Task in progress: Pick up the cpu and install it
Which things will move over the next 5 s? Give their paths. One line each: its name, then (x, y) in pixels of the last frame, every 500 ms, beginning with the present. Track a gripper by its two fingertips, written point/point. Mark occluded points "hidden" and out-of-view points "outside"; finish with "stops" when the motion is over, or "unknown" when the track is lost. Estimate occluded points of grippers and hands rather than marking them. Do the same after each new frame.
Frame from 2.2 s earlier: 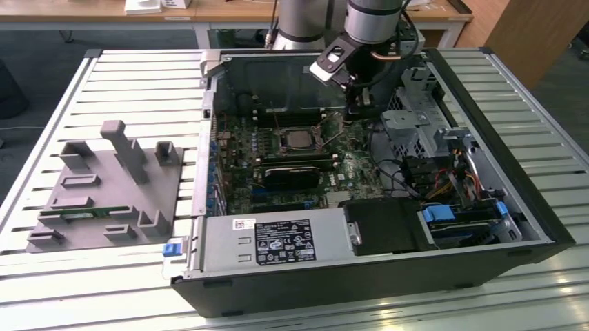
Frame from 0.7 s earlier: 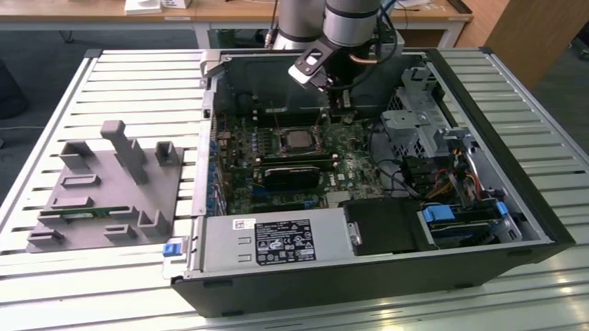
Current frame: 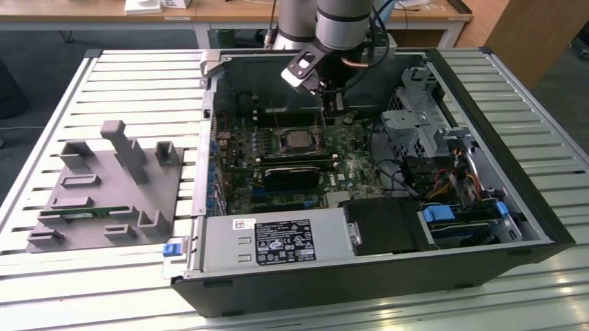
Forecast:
metal CPU socket lever: (323, 131) (321, 131) (319, 132) (317, 132) (315, 133) (314, 134) (312, 135) (310, 137) (307, 139) (305, 141) (304, 143)
gripper: (331, 136)/(331, 136) (327, 138)/(327, 138) (324, 140)/(324, 139) (319, 141)/(319, 141) (315, 142)/(315, 142) (314, 145)/(314, 145) (311, 147)/(311, 147) (305, 149)/(305, 148) (301, 149)/(301, 149) (297, 150)/(297, 150) (294, 152)/(294, 151)

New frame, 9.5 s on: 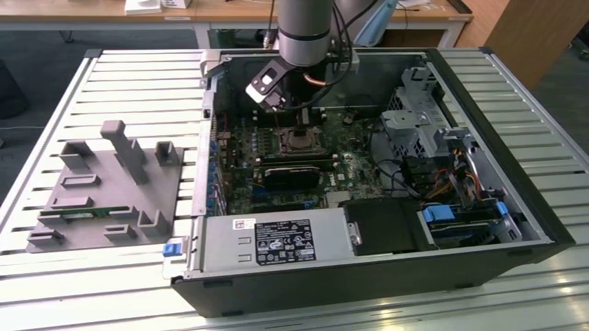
gripper: (303, 149)/(303, 149) (303, 147)/(303, 146) (303, 141)/(303, 141) (303, 135)/(303, 135) (303, 129)/(303, 128) stops

